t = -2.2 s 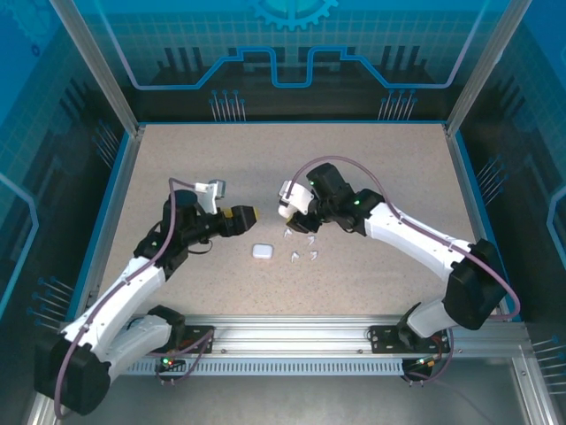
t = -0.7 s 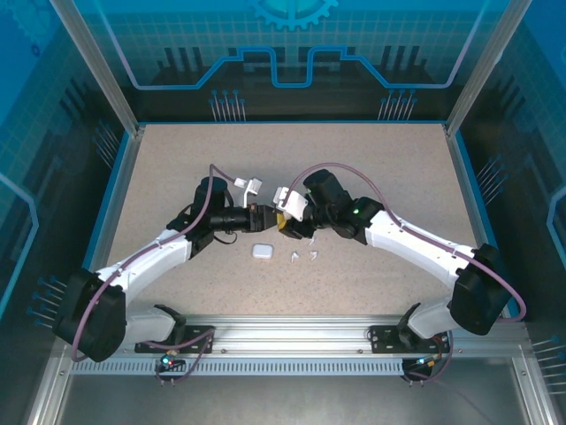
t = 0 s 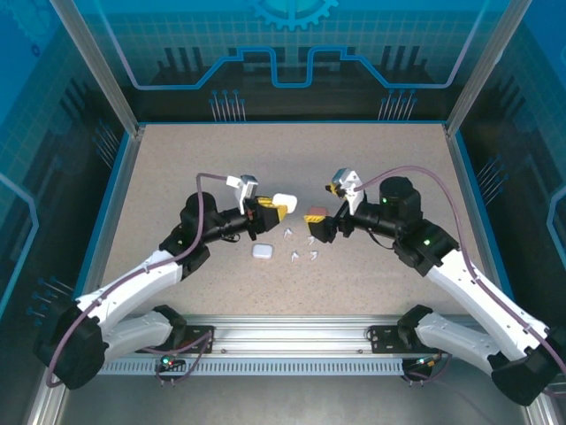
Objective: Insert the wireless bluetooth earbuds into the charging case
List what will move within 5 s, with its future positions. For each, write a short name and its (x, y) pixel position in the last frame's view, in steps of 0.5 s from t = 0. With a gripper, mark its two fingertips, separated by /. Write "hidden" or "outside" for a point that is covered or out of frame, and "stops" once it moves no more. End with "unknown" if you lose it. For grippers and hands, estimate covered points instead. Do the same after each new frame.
white charging case: (284, 203) (285, 189) (287, 187) (286, 186) (282, 186) (273, 193) (270, 196) (268, 198) stops
robot's left gripper: (283, 205)/(286, 208) (285, 190)/(288, 196) (287, 189)/(289, 194) (287, 189)/(289, 194) (287, 191)/(290, 197) (277, 198)/(280, 204) (267, 201)/(271, 208) stops
robot's right gripper: (306, 216)/(326, 189) (300, 202)/(317, 177) (294, 194)/(311, 171) (291, 186)/(309, 164) (292, 177)/(311, 155) (316, 183)/(341, 173) (312, 220)/(332, 218) (306, 234)/(321, 232) (303, 238)/(317, 236) (302, 238)/(314, 236) (299, 238)/(311, 235)

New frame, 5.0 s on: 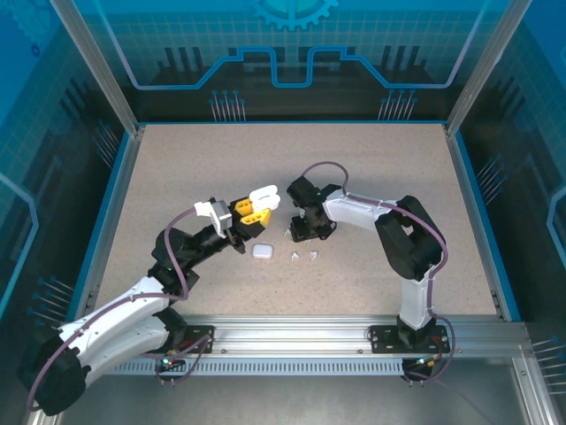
white charging case: (264, 199) (264, 199) (264, 199) (264, 199) (269, 200) (279, 200) stops
white earbud: (311, 240) (311, 240) (311, 240) (311, 240) hidden hidden hidden hidden hidden hidden (287, 202)
robot's left gripper: (265, 203)/(269, 209) (265, 202)/(269, 209) (265, 202)/(268, 209) (265, 203)/(268, 209) (269, 204)/(273, 209) (278, 204)/(282, 209) stops
robot's right gripper: (299, 238)/(312, 235) (302, 239)/(314, 236) (305, 239)/(313, 237) (305, 237)/(312, 235) (313, 207)/(319, 204) (308, 181)/(314, 176) (287, 190)/(293, 185) (286, 192)/(292, 186) (285, 193)/(290, 188) (283, 197)/(290, 190) (291, 193)/(306, 180)

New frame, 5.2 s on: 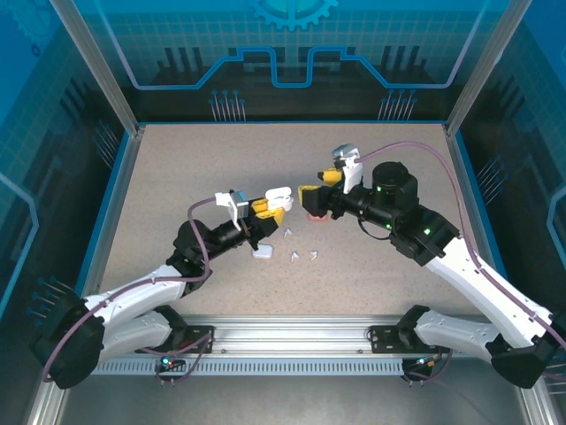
white charging case: (279, 200) (272, 200) (265, 200) (261, 200) (261, 200) (261, 200) (261, 200) (261, 200) (261, 200) (261, 200) (269, 199)
white earbud: (287, 202) (280, 202) (274, 202) (270, 202) (270, 202) (270, 202) (270, 202) (270, 202) (270, 202) (270, 202) (278, 201)
robot's left gripper: (279, 204)/(283, 209) (264, 202)/(267, 208) (263, 204)/(267, 210) (261, 204)/(265, 210) (261, 204)/(265, 210) (262, 204)/(265, 209) (262, 204)/(265, 210) (261, 204)/(265, 210) (262, 204)/(265, 210) (261, 204)/(265, 210) (268, 203)/(272, 209)
robot's right gripper: (301, 188)/(319, 176) (307, 209)/(325, 208) (279, 229)/(297, 225) (283, 235)/(301, 229) (287, 239)/(305, 232) (284, 236)/(302, 230) (280, 232)/(294, 228) (283, 235)/(294, 232) (286, 234)/(294, 232) (289, 235)/(296, 233) (303, 204)/(311, 202)

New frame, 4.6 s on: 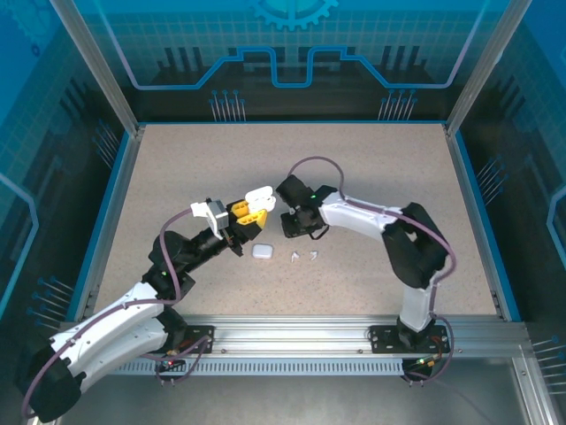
white charging case: (261, 200) (272, 199) (289, 200) (296, 198) (296, 197) (295, 196) (294, 195) (294, 194) (295, 194) (296, 196) (296, 198)
white earbud: (270, 202) (279, 201) (296, 201) hidden hidden hidden hidden hidden hidden (302, 197) hidden
robot's left gripper: (261, 204)/(265, 210) (271, 203)/(275, 208) (289, 205)/(293, 210) (297, 202)/(301, 207) (296, 201)/(300, 205) (295, 200)/(299, 204) (294, 199)/(299, 204) (294, 199)/(299, 204) (295, 200)/(299, 204) (295, 201)/(300, 206) (296, 209)/(299, 215)
robot's right gripper: (290, 230)/(297, 229) (307, 198)/(315, 196) (307, 181)/(314, 178) (290, 192)/(297, 187) (289, 192)/(297, 188) (287, 192)/(295, 187) (284, 193)/(292, 189) (286, 194)/(296, 189) (289, 196)/(305, 187) (311, 182)/(337, 168) (303, 199)/(316, 187)

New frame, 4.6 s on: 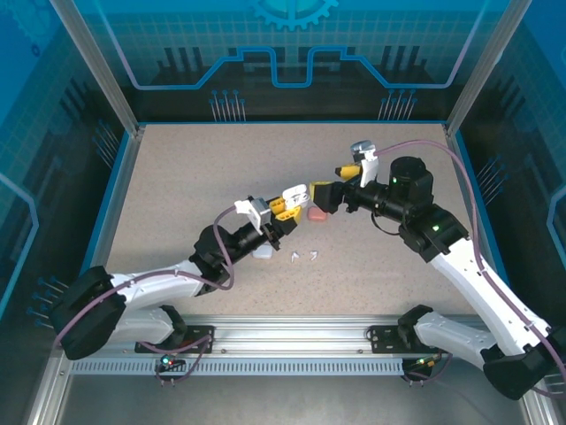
white charging case: (296, 197) (296, 199) (295, 201) (295, 203) (295, 207) (284, 209) (290, 223) (294, 230) stops
robot's left gripper: (296, 202)/(300, 207) (296, 208)/(299, 214) (296, 207)/(298, 213) (295, 206)/(297, 211) (294, 207)/(297, 212) (282, 211)/(286, 213) (287, 226)/(292, 226) (290, 231)/(299, 230) (274, 219)/(291, 218) (221, 202)/(250, 205) (168, 206)/(204, 208)
robot's right gripper: (312, 185)/(336, 171) (299, 203)/(311, 191) (293, 205)/(300, 192) (296, 206)/(303, 193) (304, 204)/(318, 189) (340, 200)/(370, 196) (342, 203)/(372, 200) (345, 202)/(376, 200) (340, 204)/(371, 201) (311, 213)/(340, 200) (269, 247)/(285, 219)

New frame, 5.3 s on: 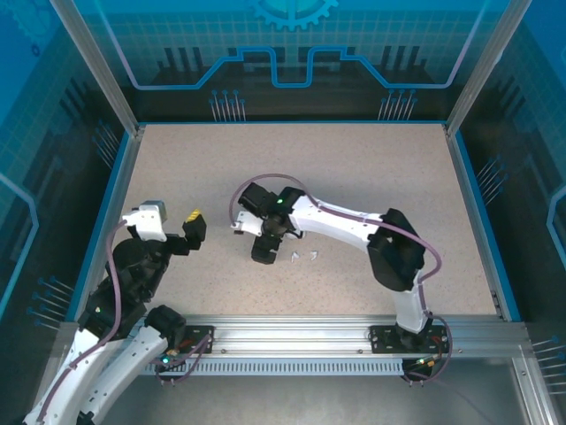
white charging case: hidden hidden hidden hidden hidden (291, 220) (289, 220) (288, 220) (288, 220) (281, 208) (279, 200)
robot's left gripper: (159, 210)/(197, 211) (158, 212)/(195, 212) (158, 212)/(195, 212) (160, 212)/(197, 212) (197, 211)/(229, 212) (253, 216)/(268, 214) (274, 225)/(284, 223) (284, 225)/(289, 225) (286, 226)/(289, 226) (278, 208)/(281, 210) (278, 200)/(281, 205)
robot's right gripper: (262, 256)/(269, 228) (266, 262)/(267, 237) (266, 262)/(267, 244) (267, 259)/(268, 246) (283, 239)/(286, 226) (292, 232)/(296, 219) (288, 233)/(292, 219) (286, 233)/(289, 219) (287, 235)/(293, 215) (305, 225)/(321, 198) (293, 213)/(306, 188)

